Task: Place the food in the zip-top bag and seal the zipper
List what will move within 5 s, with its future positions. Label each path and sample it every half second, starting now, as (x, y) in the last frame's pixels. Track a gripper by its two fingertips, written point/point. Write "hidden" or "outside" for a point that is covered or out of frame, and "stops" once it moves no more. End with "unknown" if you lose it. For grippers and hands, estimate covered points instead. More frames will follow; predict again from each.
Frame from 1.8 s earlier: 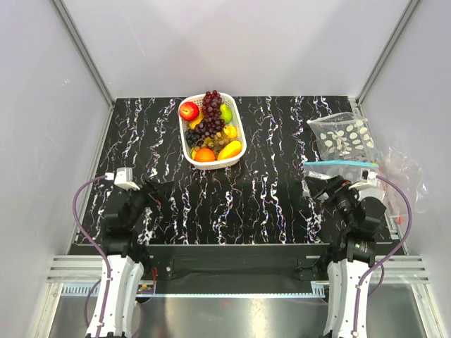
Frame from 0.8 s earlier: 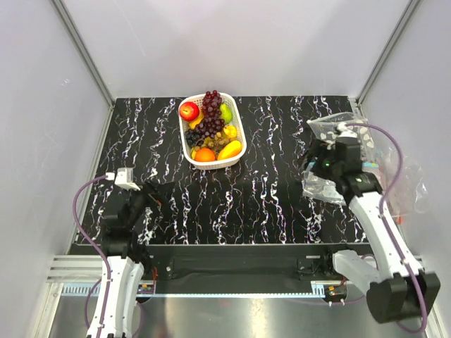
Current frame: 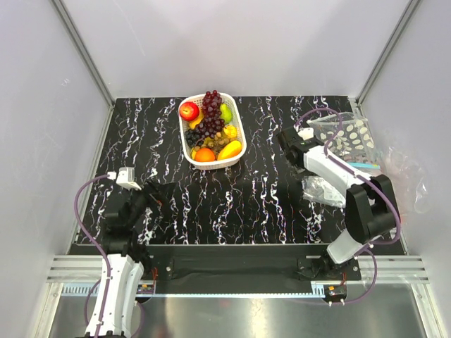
clear zip-top bag with blue zipper: (341, 184) (333, 192) (280, 206) (242, 217) (247, 217) (249, 217) (249, 217) (249, 217) (249, 218) (236, 204) (234, 201)
robot's left gripper: (158, 184)/(175, 182) (158, 184)/(175, 183) (167, 181)/(181, 181) (179, 187)/(190, 184) (197, 200)/(205, 196) (205, 211)/(211, 206) (210, 211)/(215, 206) (217, 213)/(223, 207) (226, 210)/(226, 210) (224, 192)/(224, 192) (222, 196)/(222, 196)
robot's right gripper: (305, 174)/(316, 173) (304, 173)/(304, 173) (234, 198)/(234, 198) (225, 228)/(225, 228) (229, 225)/(229, 225) (228, 224)/(228, 224) (228, 225)/(228, 225) (227, 226)/(227, 226) (224, 231)/(230, 222) (225, 197)/(242, 190) (231, 181)/(257, 182)

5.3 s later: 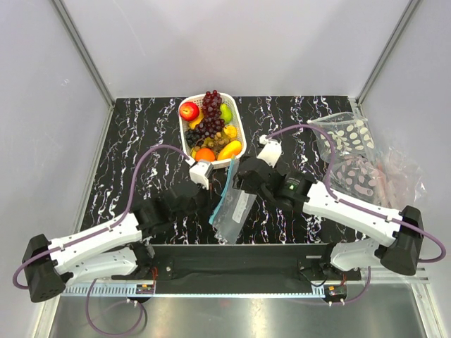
clear zip-top bag with blue zipper: (235, 201) (234, 201) (230, 203) (229, 198) (239, 189) (265, 187) (277, 196) (273, 196) (269, 196) (268, 195) (269, 190)
robot's left gripper: (222, 198)/(222, 198) (223, 198)/(223, 198) (222, 197)/(222, 197) (222, 195)/(222, 195) (229, 179)/(229, 179) (252, 178)/(253, 178) (256, 176)/(264, 178) (253, 179)/(253, 179) (244, 180)/(244, 180) (239, 180)/(239, 180) (231, 174)/(243, 175)
robot's right gripper: (235, 177)/(252, 180) (228, 180)/(241, 183) (232, 186)/(240, 188) (236, 188)/(240, 189) (256, 173)/(256, 173) (291, 171)/(291, 171) (277, 176)/(277, 176) (278, 178)/(278, 178) (277, 178)/(277, 178) (277, 177)/(277, 177) (275, 174)/(275, 174)

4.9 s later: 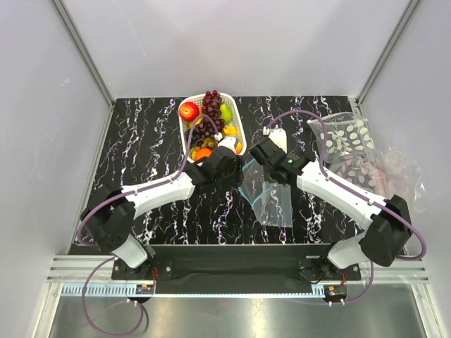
clear zip-top bag with blue zipper: (268, 190) (270, 188) (274, 186) (276, 185) (277, 185) (277, 185) (275, 184) stops
brown longan bunch: (217, 142) (217, 142) (218, 142) (220, 141) (221, 141) (221, 135) (224, 136) (225, 146) (222, 137) (224, 141) (226, 145)
robot's left gripper: (233, 176)/(242, 177) (218, 161)/(233, 161) (205, 154)/(221, 153) (206, 150)/(217, 149) (212, 149)/(212, 149) (207, 139)/(207, 139) (208, 147)/(208, 147) (210, 155)/(210, 155) (206, 143)/(206, 143) (200, 144)/(215, 142) (207, 114)/(223, 114)
robot's right gripper: (275, 174)/(275, 174) (271, 170)/(271, 170) (270, 166)/(270, 166) (271, 167)/(271, 167) (270, 167)/(270, 167) (269, 167)/(269, 167) (266, 166)/(266, 166) stops

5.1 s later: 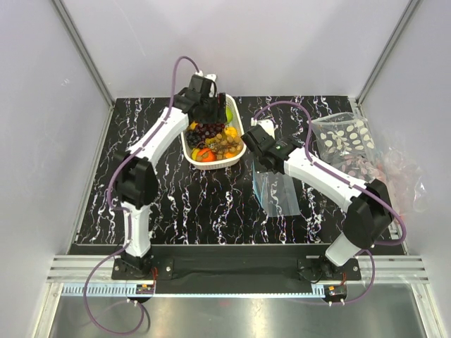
robot's left gripper: (211, 120)/(226, 120) (219, 129)/(228, 129) (226, 135)/(226, 135) (225, 130)/(227, 130) (221, 125)/(230, 126) (223, 122)/(229, 123) (225, 123)/(225, 123) (221, 108)/(221, 108) (216, 109)/(229, 111) (219, 122)/(233, 123) (225, 122)/(231, 123)

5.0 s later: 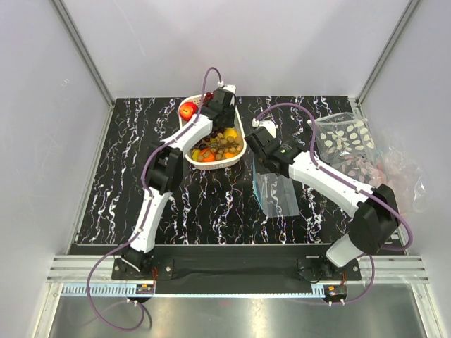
clear zip-top bag with blue zipper: (274, 182) (273, 182) (273, 181) (272, 181) (268, 180) (265, 179) (266, 179) (268, 179) (269, 181) (271, 183) (268, 186)
yellow pear: (230, 132) (226, 132) (223, 132) (222, 136) (231, 149) (240, 162) (244, 175) (247, 186) (245, 177) (241, 170) (230, 183)
robot's left gripper: (226, 122)/(231, 123) (225, 122)/(229, 122) (217, 103)/(220, 103) (216, 122)/(219, 122) (225, 145)/(227, 144) (232, 146)/(233, 146) (243, 159)/(244, 159) (243, 167)/(244, 167) (237, 158)/(238, 158) (242, 154)/(245, 154) (237, 159)/(240, 160)
robot's right gripper: (263, 167)/(263, 167) (263, 167)/(263, 167) (264, 166)/(264, 166) (259, 165)/(259, 165) (256, 166)/(256, 166) (254, 163)/(254, 163) (256, 165)/(256, 165) (256, 164)/(256, 164) (259, 164)/(259, 164) (261, 165)/(261, 165) (256, 170)/(256, 170)

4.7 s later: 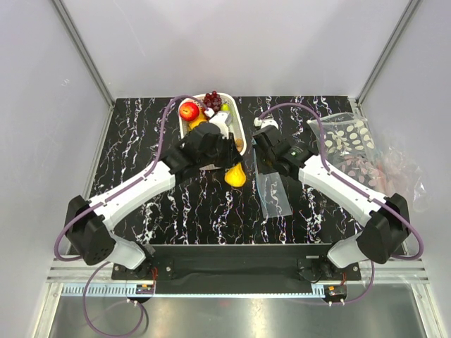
clear zip-top bag with blue zipper: (271, 183) (265, 189) (265, 195) (263, 198) (261, 197) (263, 196) (272, 194) (280, 194) (281, 196) (279, 197) (272, 197)
yellow pear: (235, 176) (225, 189) (221, 202) (227, 210) (232, 207) stops
robot's left gripper: (239, 158)/(242, 158) (231, 172)/(233, 172) (223, 188)/(226, 189) (226, 194)/(230, 194) (229, 192)/(238, 193) (235, 191)/(237, 191) (245, 175)/(245, 175) (252, 174)/(252, 174) (249, 181)/(251, 181) (250, 181)/(250, 181) (244, 182)/(244, 182)
robot's right gripper: (262, 166)/(262, 166) (248, 177)/(248, 177) (250, 192)/(250, 192) (243, 196)/(243, 196) (242, 194)/(242, 194) (246, 190)/(246, 190) (279, 180)/(279, 180) (289, 173)/(289, 173) (285, 169)/(285, 169) (292, 174)/(294, 174) (284, 184)/(289, 184)

